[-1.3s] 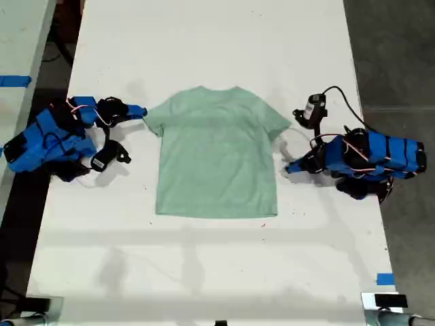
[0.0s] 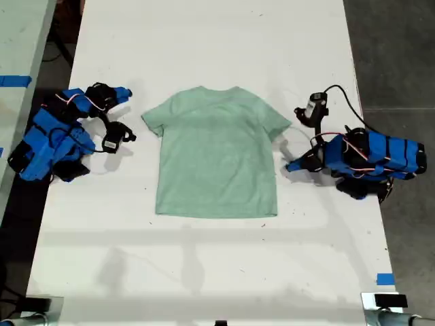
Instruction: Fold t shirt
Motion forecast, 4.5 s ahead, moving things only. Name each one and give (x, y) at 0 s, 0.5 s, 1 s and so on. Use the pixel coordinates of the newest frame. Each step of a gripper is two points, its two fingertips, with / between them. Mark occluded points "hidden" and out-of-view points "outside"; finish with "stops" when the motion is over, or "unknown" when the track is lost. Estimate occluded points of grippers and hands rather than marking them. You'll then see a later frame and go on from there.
mint green t-shirt: (217, 151) (217, 151) (217, 151) (216, 151) (215, 153) (213, 154) (211, 156) stops
robot's left gripper: (128, 96)/(129, 95) (122, 91)/(122, 89) (149, 126)/(151, 123) (150, 127)/(151, 126) (141, 94)/(141, 93) stops
robot's right gripper: (289, 168)/(292, 166) (297, 123)/(301, 123) (292, 117)/(302, 117) (279, 123)/(281, 123) (274, 117)/(275, 117) (224, 140)/(225, 140) (230, 132)/(238, 129) (284, 151)/(285, 150) (290, 147)/(290, 147) (295, 143)/(295, 143)

